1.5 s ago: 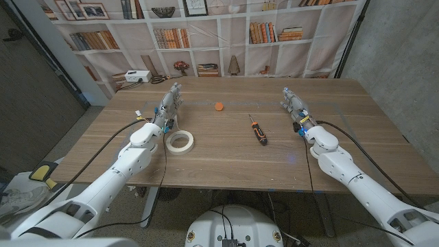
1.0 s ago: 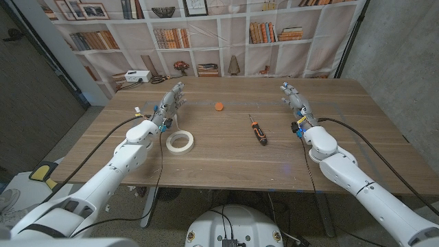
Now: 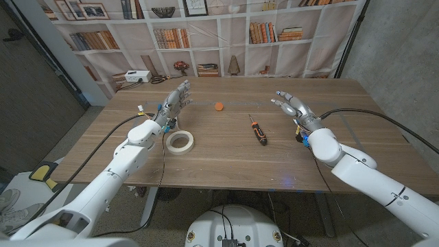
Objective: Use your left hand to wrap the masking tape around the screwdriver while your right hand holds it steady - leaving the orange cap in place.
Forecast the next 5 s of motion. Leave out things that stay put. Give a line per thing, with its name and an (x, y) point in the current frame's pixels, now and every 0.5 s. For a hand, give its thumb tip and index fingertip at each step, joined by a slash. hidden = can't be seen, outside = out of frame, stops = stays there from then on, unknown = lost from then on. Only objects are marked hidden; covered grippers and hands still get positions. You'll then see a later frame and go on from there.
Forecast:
orange and black screwdriver: (259, 132) (259, 132) (259, 132) (259, 132) (259, 132) (259, 132) (258, 131) (259, 129) (263, 127) (266, 125) (267, 124)
right robot hand: (271, 100)/(276, 93) (267, 108)/(272, 99) (263, 115)/(268, 105) (259, 121)/(264, 111) (257, 125)/(261, 115) (254, 128)/(258, 119) (255, 131)/(255, 121) (258, 132)/(255, 121) (262, 132)/(261, 120) (264, 131)/(263, 120) (265, 130)/(264, 120)

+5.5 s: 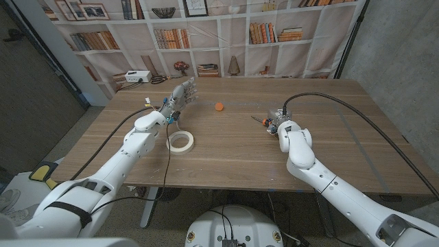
orange and black screwdriver: (270, 126) (271, 125) (272, 110) (270, 102) (268, 99) (268, 97) stops
left robot hand: (198, 97)/(194, 79) (198, 97)/(198, 80) (193, 95)/(199, 84) (198, 100)/(194, 93) (197, 112)/(193, 102) (193, 122)/(190, 110) (188, 130)/(186, 120) (184, 139)/(182, 129) (183, 147)/(181, 134) (182, 151)/(182, 137) (183, 152)/(183, 138)
right robot hand: (268, 130)/(267, 121) (270, 130)/(268, 120) (272, 116)/(270, 104) (270, 108)/(268, 96) (268, 104)/(265, 93) (267, 103)/(265, 91) stops

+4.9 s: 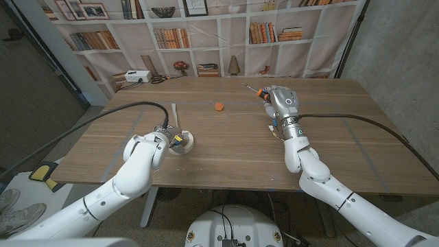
orange and black screwdriver: (265, 96) (265, 97) (265, 97) (265, 96) (263, 95) (262, 95) (261, 95) (263, 97) (262, 100) (256, 101) (246, 104)
roll of masking tape: (180, 142) (180, 142) (181, 140) (178, 137) (174, 138) (176, 138) (180, 115) (183, 89) (193, 72) (207, 65) (217, 67)
left robot hand: (182, 152)/(183, 139) (183, 153)/(185, 138) (183, 150)/(184, 135) (181, 147)/(179, 133) (178, 146)/(177, 133) (180, 145)/(178, 134) (185, 124)/(182, 111) (190, 102)/(185, 89) (200, 84)/(194, 72) (212, 78)/(207, 67) (219, 78)/(215, 67)
right robot hand: (264, 102)/(263, 90) (265, 103)/(263, 91) (265, 103)/(263, 91) (264, 103)/(263, 90) (262, 102)/(261, 89) (261, 101)/(260, 89) (260, 102)/(259, 90) (261, 103)/(261, 91) (260, 105)/(261, 94) (255, 107)/(254, 95) (246, 109)/(244, 97)

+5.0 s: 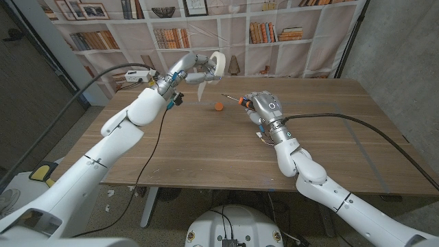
orange and black screwdriver: (246, 104) (239, 106) (233, 103) (231, 99) (230, 95) (237, 94) (244, 91) (249, 85) (251, 77) (254, 70) (260, 67)
roll of masking tape: (217, 67) (222, 68) (223, 67) (226, 67) (228, 67) (231, 66) (231, 66) (230, 67) (232, 71) (233, 77) (231, 80)
left robot hand: (219, 78)/(215, 67) (223, 77)/(219, 67) (224, 75)/(219, 65) (226, 76)/(223, 65) (229, 76)/(226, 65) (232, 75)/(228, 65) (232, 75)/(228, 65) (231, 77)/(227, 67) (233, 81)/(229, 70) (234, 85)/(230, 74) (233, 87)/(229, 77)
right robot hand: (246, 109)/(244, 97) (240, 112)/(237, 99) (235, 110)/(230, 97) (233, 106)/(229, 93) (231, 102)/(228, 89) (235, 100)/(234, 88) (241, 96)/(240, 85) (247, 91)/(246, 79) (249, 83)/(249, 71) (251, 77)/(253, 64) (257, 74)/(261, 60)

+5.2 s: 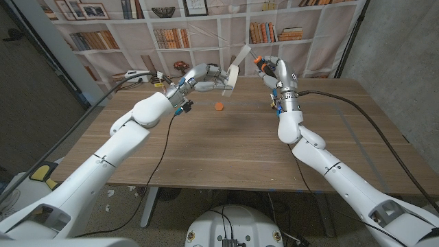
orange and black screwdriver: (263, 66) (266, 67) (269, 71) (260, 74) (252, 77) (247, 81) (251, 83) (255, 82) (250, 83) (242, 89) (238, 94)
roll of masking tape: (230, 80) (228, 79) (226, 74) (227, 71) (228, 67) (226, 66) (222, 68) (216, 62) (214, 53) (210, 87) (207, 123)
left robot hand: (232, 87)/(228, 78) (230, 86)/(226, 76) (227, 82)/(224, 71) (227, 77)/(224, 67) (227, 72)/(224, 63) (226, 70)/(222, 62) (221, 71)/(218, 63) (214, 66)/(213, 57) (211, 56)/(210, 47) (214, 47)/(214, 40) (217, 44)/(219, 38)
right robot hand: (259, 73)/(264, 59) (259, 71)/(266, 60) (260, 75)/(268, 64) (252, 78)/(259, 66) (245, 82)/(249, 69) (242, 87)/(245, 73) (246, 88)/(248, 75) (250, 87)/(252, 74) (247, 88)/(247, 76) (242, 94)/(239, 83) (241, 99)/(235, 88)

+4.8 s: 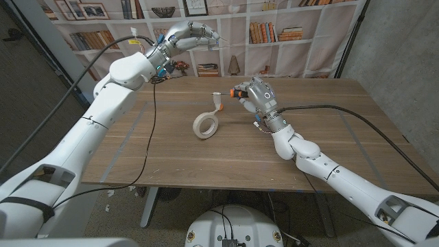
roll of masking tape: (206, 125) (210, 120) (209, 120) (210, 120) (211, 120) (212, 120) (213, 119) (213, 120) (213, 120) (209, 116) (196, 103)
left robot hand: (217, 43)/(219, 37) (217, 45)/(219, 38) (205, 65)/(204, 58) (202, 87)/(198, 79) (200, 105)/(193, 96) (206, 114)/(197, 102) (212, 122)/(201, 107) (215, 124)/(206, 109) (216, 123)/(209, 109) (213, 119)/(209, 106) (201, 107)/(196, 95)
right robot hand: (240, 99)/(234, 88) (241, 99)/(236, 88) (242, 98)/(237, 86) (243, 97)/(238, 86) (244, 97)/(238, 85) (244, 96)/(238, 85) (244, 95)/(239, 84) (245, 95)/(240, 84) stops

